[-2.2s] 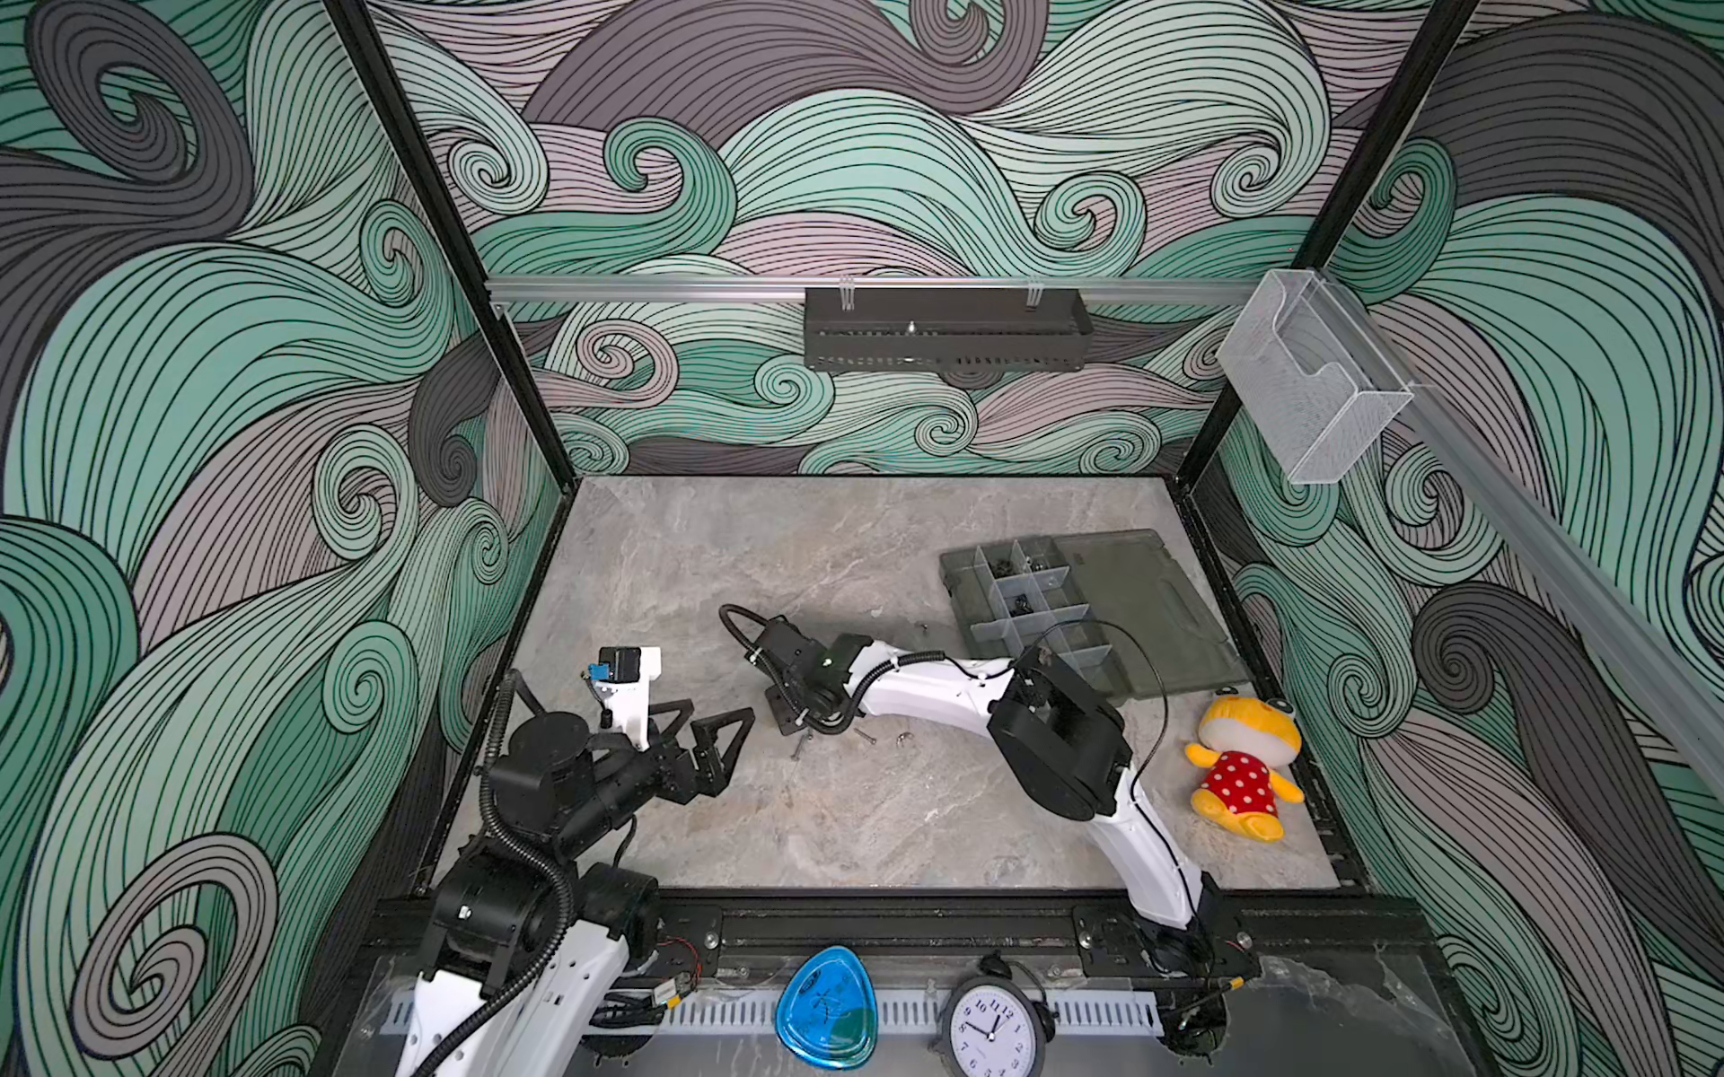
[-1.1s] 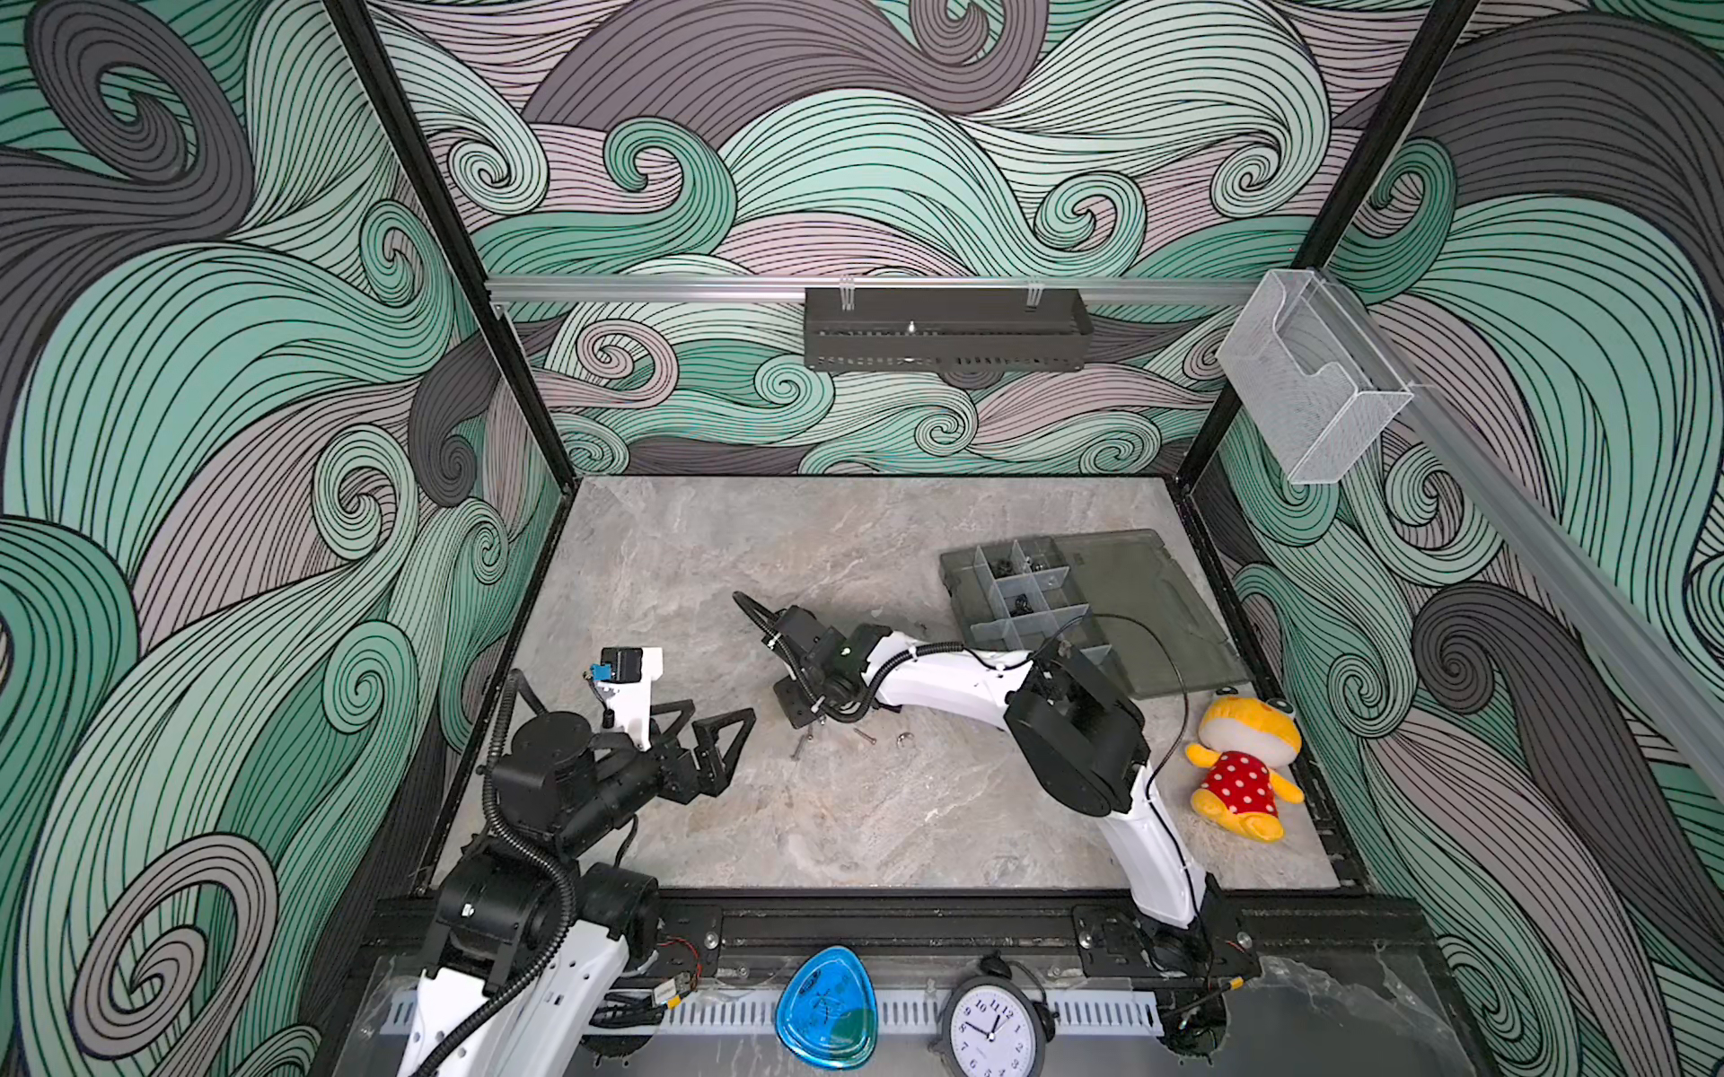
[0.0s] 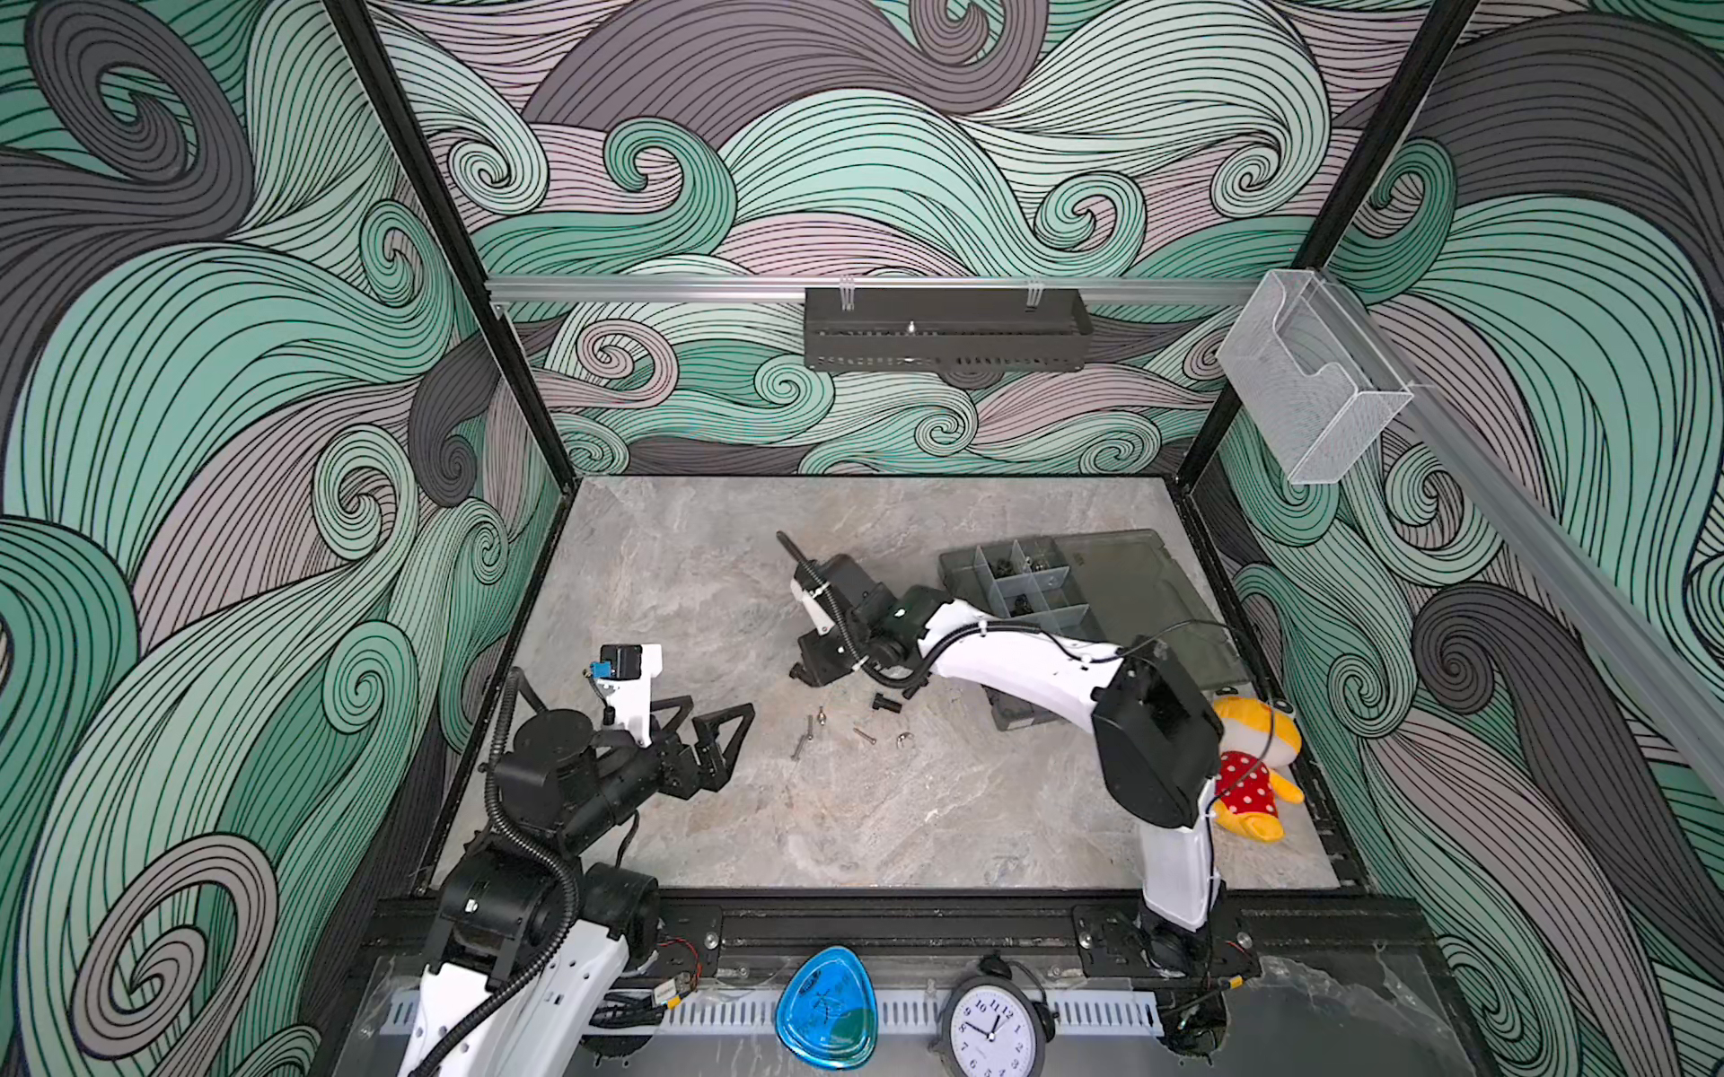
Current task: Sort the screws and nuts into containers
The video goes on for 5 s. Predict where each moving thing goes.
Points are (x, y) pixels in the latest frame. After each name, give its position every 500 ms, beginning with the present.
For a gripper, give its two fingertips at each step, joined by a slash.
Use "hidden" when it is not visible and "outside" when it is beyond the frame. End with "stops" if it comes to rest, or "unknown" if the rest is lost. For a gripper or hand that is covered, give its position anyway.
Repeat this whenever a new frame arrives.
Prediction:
black nut: (797, 673) hidden hidden hidden hidden hidden hidden hidden hidden (1021, 606) (1021, 606)
robot's left gripper: (694, 700)/(753, 707) (760, 651)/(814, 658) (814, 614)/(858, 649) (811, 627)/(855, 666) (797, 624)/(846, 662) (797, 626)/(846, 663) (797, 629)/(846, 664) (798, 629)/(847, 664) (800, 625)/(848, 660) (826, 628)/(865, 666) (829, 625)/(866, 665)
robot's right gripper: (809, 659)/(812, 658) (971, 585)/(974, 585) (1025, 594)/(1028, 595) (1012, 590)/(1031, 591) (913, 615)/(930, 609) (921, 631)/(937, 625) (919, 630)/(934, 624) (920, 625)/(926, 623) (932, 614)/(934, 613) (1036, 590)/(1037, 590) (1048, 596)/(1061, 598)

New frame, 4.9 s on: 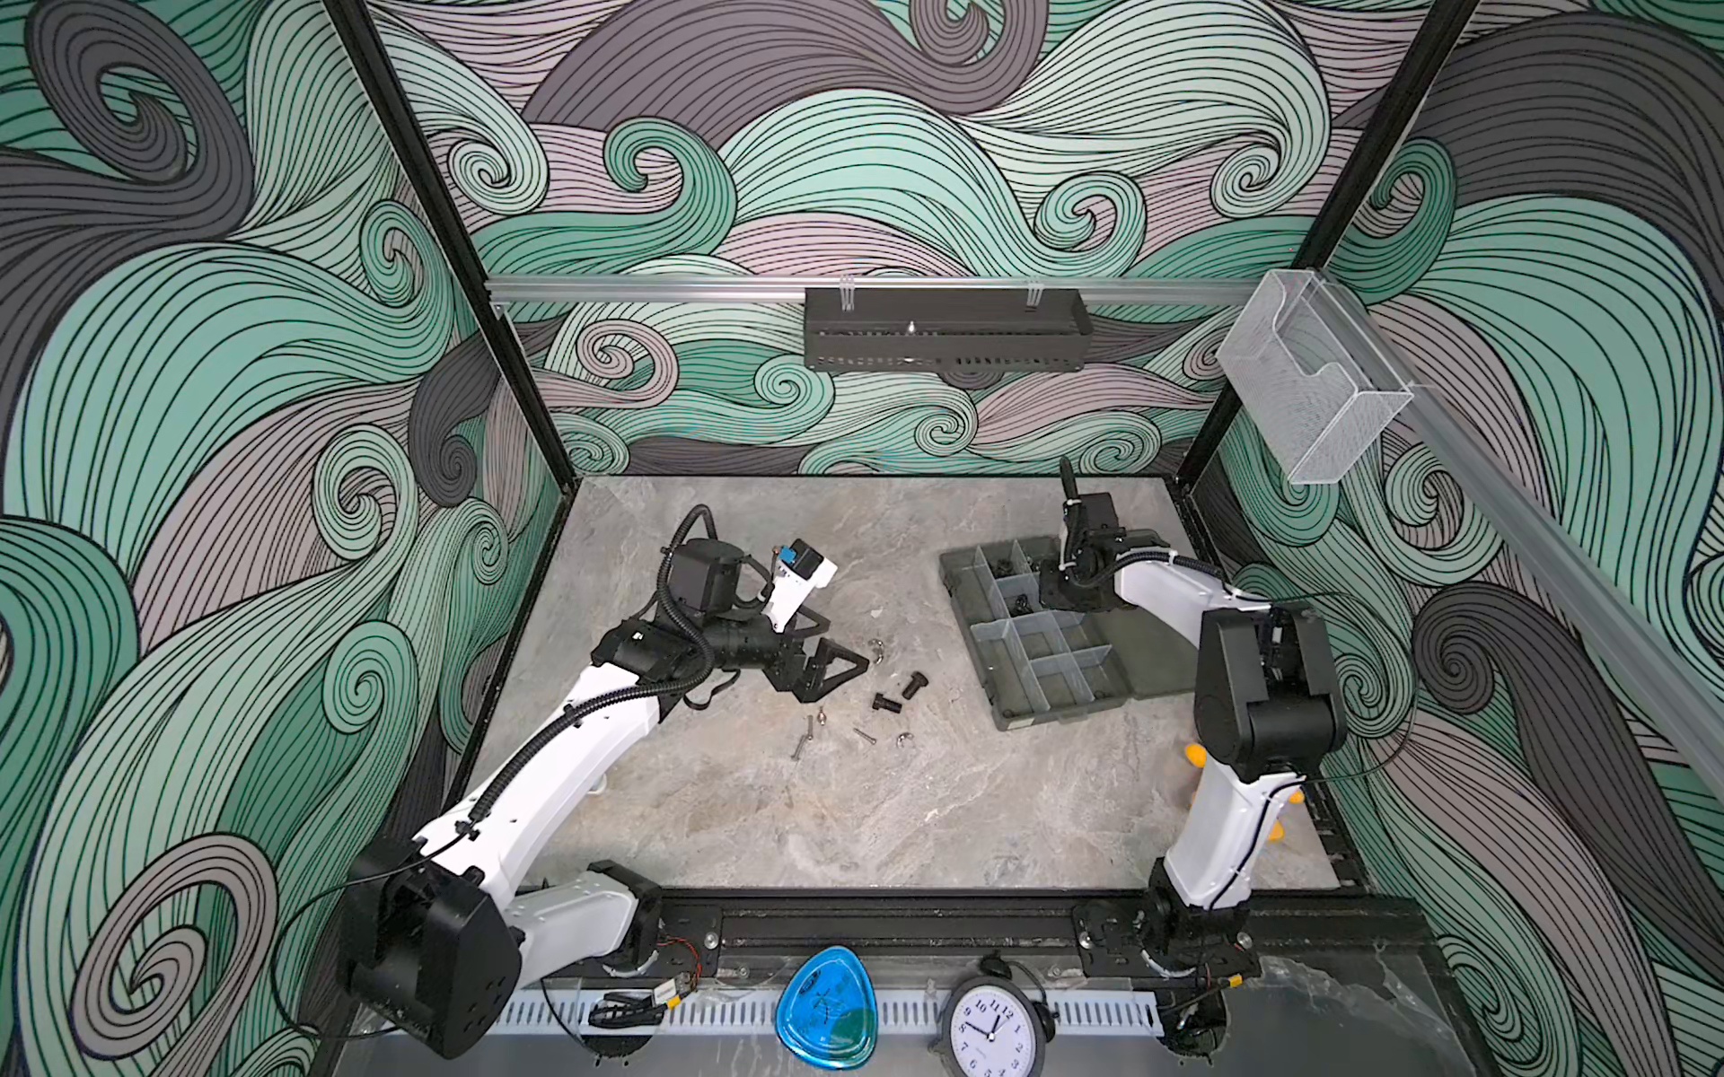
robot's left gripper: (829, 625)/(866, 665) (809, 622)/(852, 660) (780, 613)/(830, 639) (779, 612)/(829, 637) (779, 612)/(828, 635) (787, 609)/(835, 632) (833, 631)/(871, 664) (832, 630)/(870, 665) (802, 623)/(849, 653) stops
robot's right gripper: (1053, 595)/(1059, 596) (963, 597)/(983, 595) (875, 658)/(893, 653) (870, 650)/(886, 646) (876, 645)/(881, 644) (912, 618)/(914, 618) (1039, 593)/(1041, 593) (1055, 593)/(1068, 596) (913, 612)/(931, 609) (874, 659)/(894, 655) (873, 660)/(888, 657)

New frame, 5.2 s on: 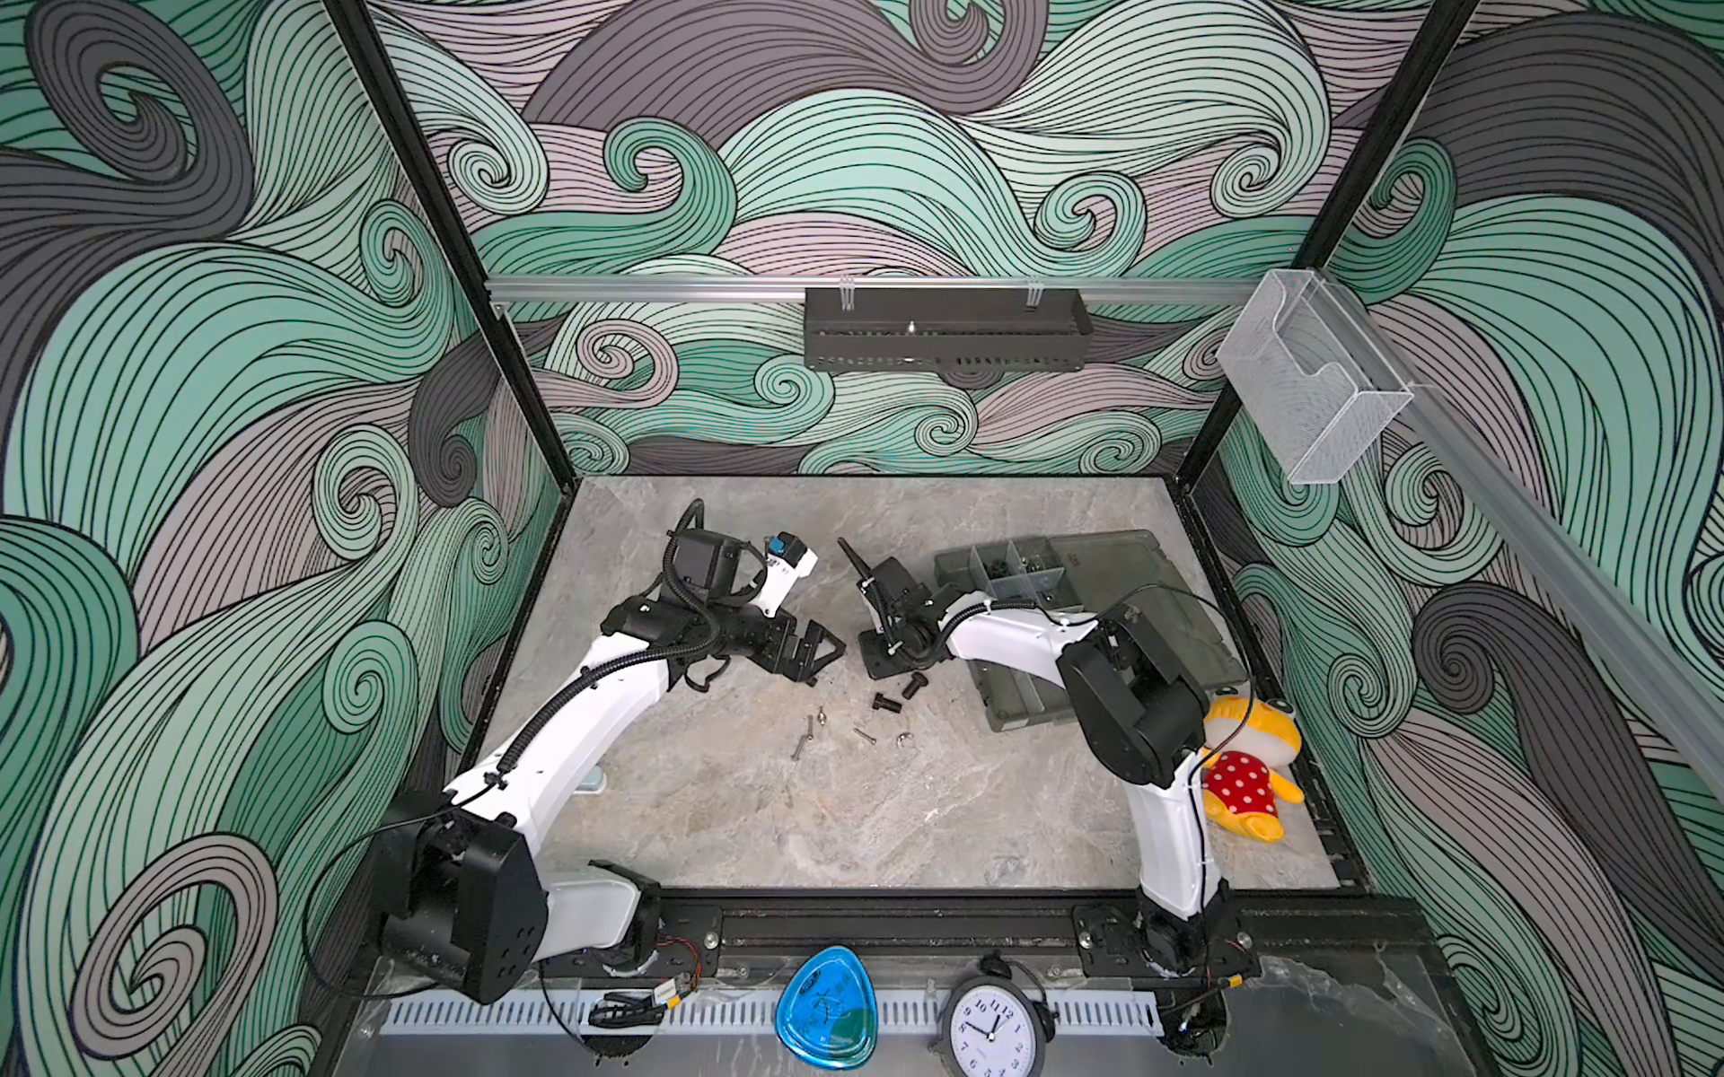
robot's right gripper: (876, 662)/(882, 660) (906, 635)/(908, 635) (1049, 585)/(1050, 586) (1054, 586)/(1067, 589) (904, 619)/(922, 616) (906, 733)/(931, 730) (896, 737)/(922, 740) (889, 743)/(910, 747) (893, 740)/(903, 743) (902, 731)/(906, 732) (920, 700)/(922, 700)

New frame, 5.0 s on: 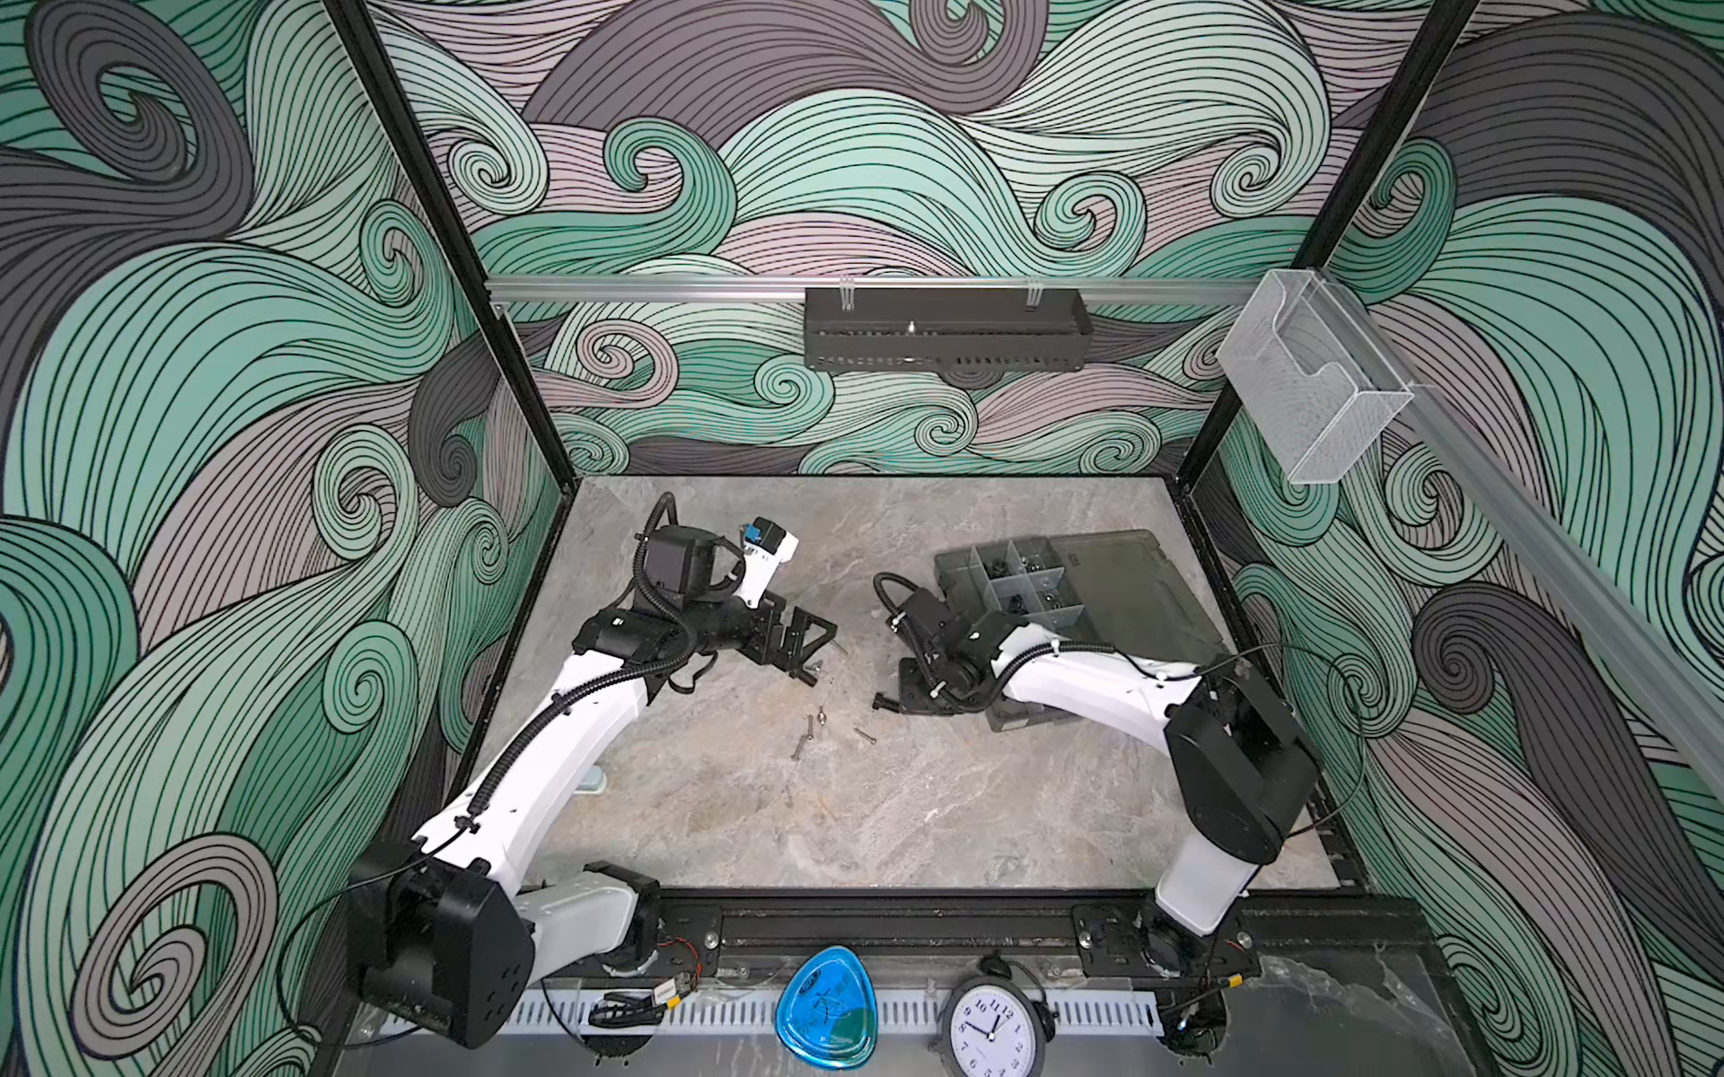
robot's left gripper: (785, 604)/(834, 631) (821, 618)/(862, 650) (822, 620)/(864, 653) (812, 620)/(857, 655) (730, 598)/(790, 613) (707, 580)/(771, 589) stops
robot's right gripper: (920, 700)/(922, 700) (996, 619)/(998, 620) (1052, 597)/(1056, 599) (1023, 583)/(1046, 591) (839, 631)/(865, 631) (811, 654)/(836, 655) (806, 664)/(832, 667) (814, 665)/(834, 668) (833, 664)/(843, 663) (845, 656)/(856, 654) (850, 649)/(857, 648)

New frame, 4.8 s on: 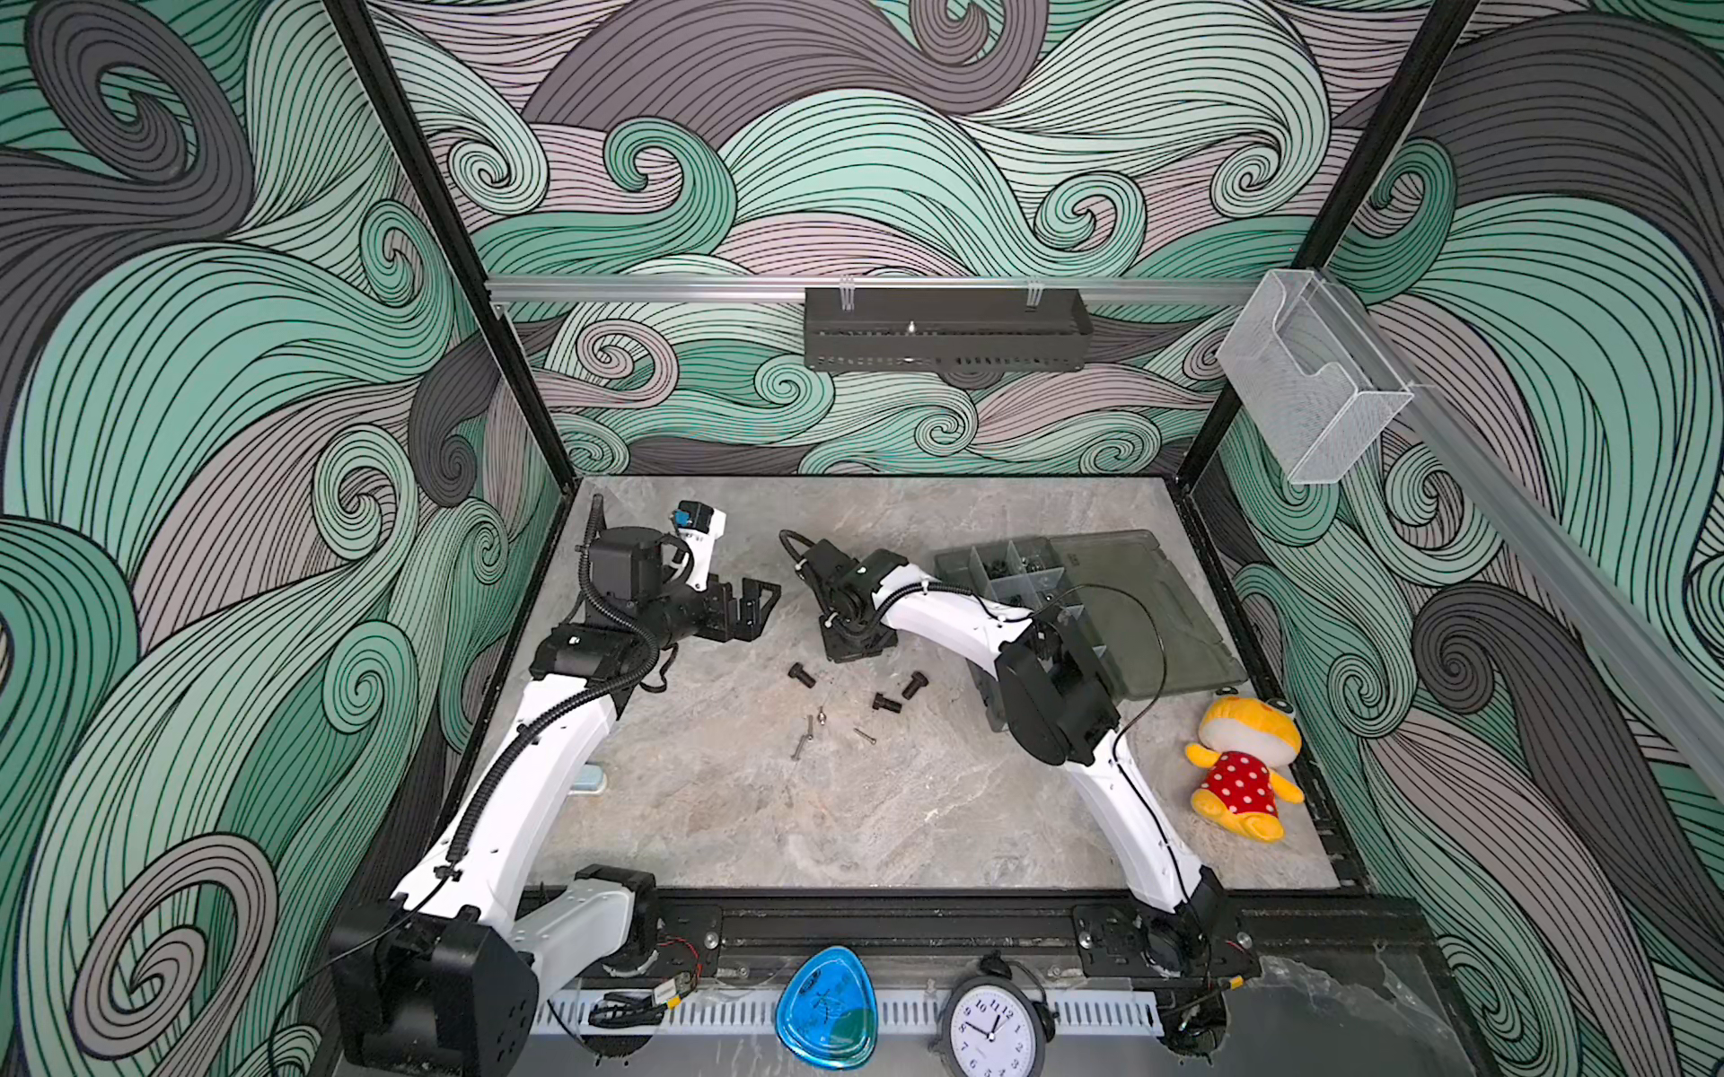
robot's left gripper: (718, 580)/(778, 590) (719, 581)/(779, 591) (725, 585)/(784, 594) (739, 589)/(794, 597) (739, 589)/(794, 597) (739, 589)/(794, 598) (739, 589)/(794, 598) (739, 589)/(794, 598) (787, 612)/(837, 629) (823, 624)/(867, 654) (802, 606)/(852, 642)
robot's right gripper: (850, 651)/(859, 649) (857, 650)/(860, 650) (891, 629)/(892, 629) (891, 642)/(912, 638) (874, 657)/(893, 651) (871, 653)/(888, 648) (871, 652)/(881, 649) (873, 648)/(875, 647) (944, 574)/(945, 574) (1059, 579)/(1060, 580) (1002, 586)/(1027, 589)

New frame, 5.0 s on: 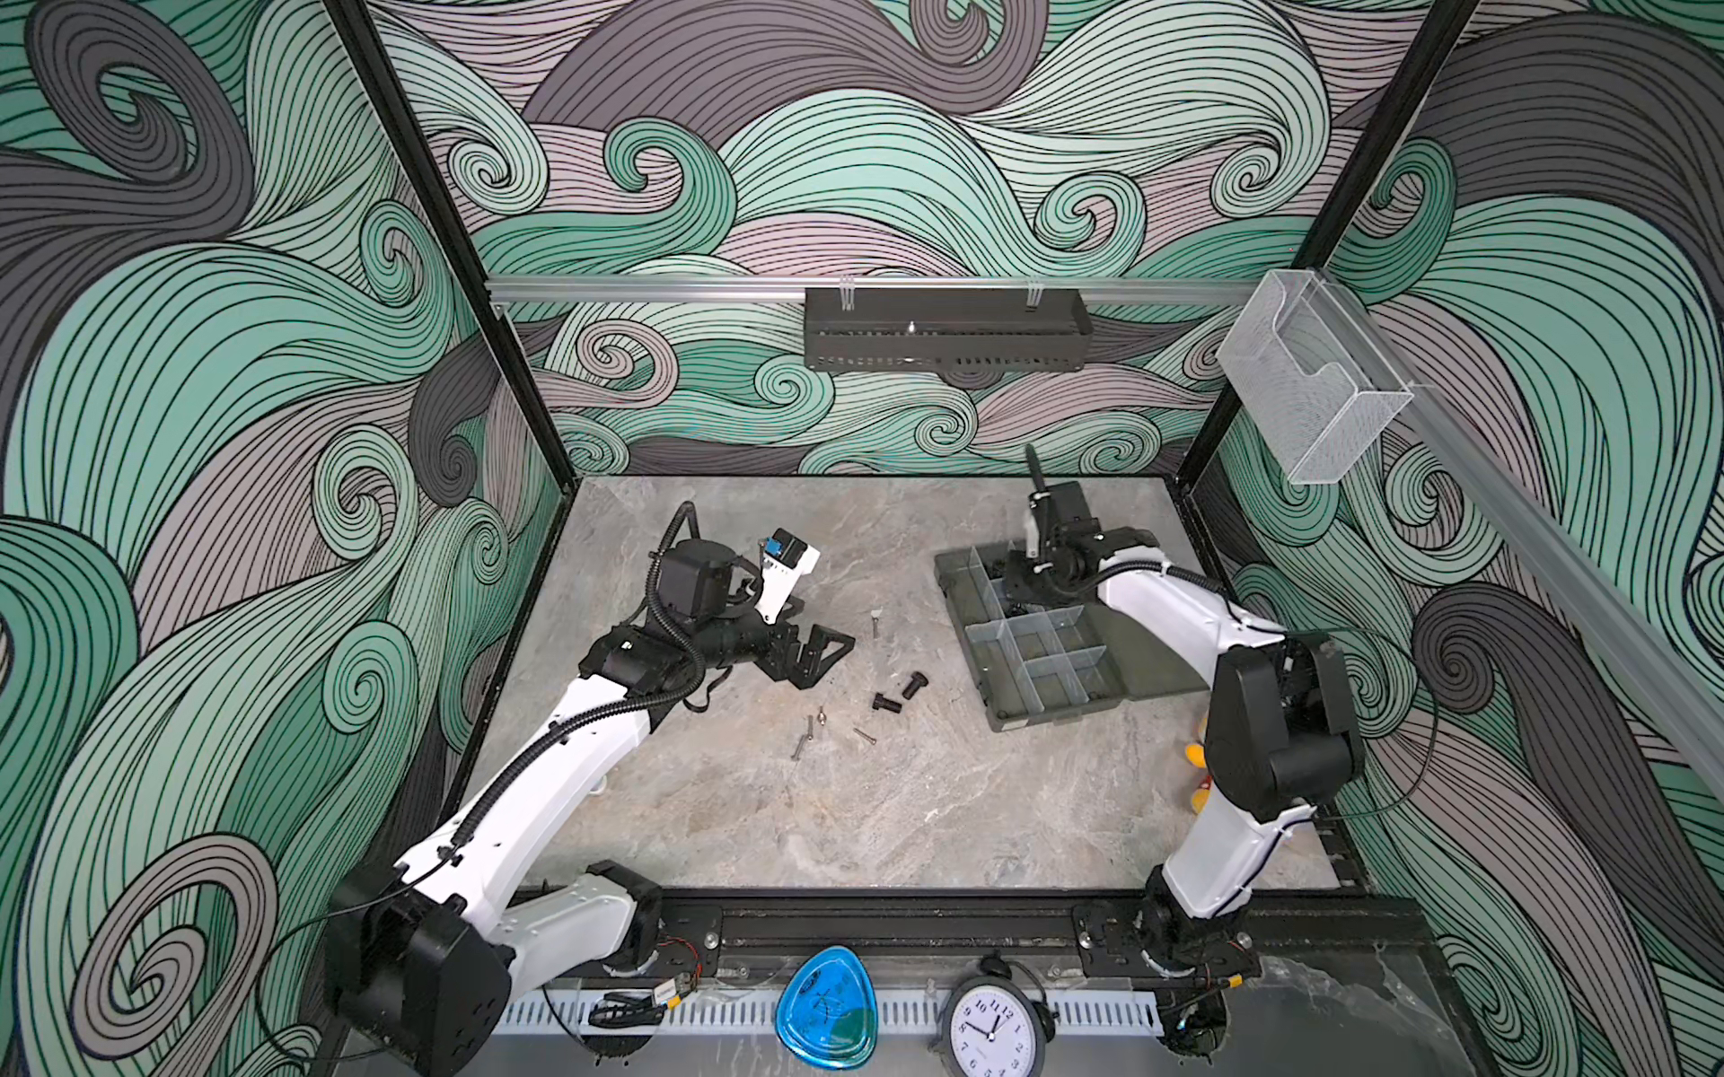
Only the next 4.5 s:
silver wing nut: (822, 714) (822, 714) hidden hidden hidden hidden hidden hidden hidden (1051, 595)
robot's left gripper: (803, 606)/(852, 642) (727, 688)/(791, 702) (709, 698)/(775, 708) (706, 695)/(772, 706) (706, 695)/(772, 706) (726, 687)/(789, 699) (820, 608)/(870, 630) (835, 615)/(878, 645) (815, 604)/(862, 643) (795, 604)/(847, 639)
robot's right gripper: (1002, 586)/(1027, 589) (841, 708)/(860, 702) (815, 725)/(830, 721) (821, 728)/(827, 726) (828, 725)/(829, 724) (873, 678)/(875, 678) (1036, 598)/(1037, 598) (1051, 596)/(1059, 598) (1008, 603)/(1042, 606) (914, 685)/(949, 687)

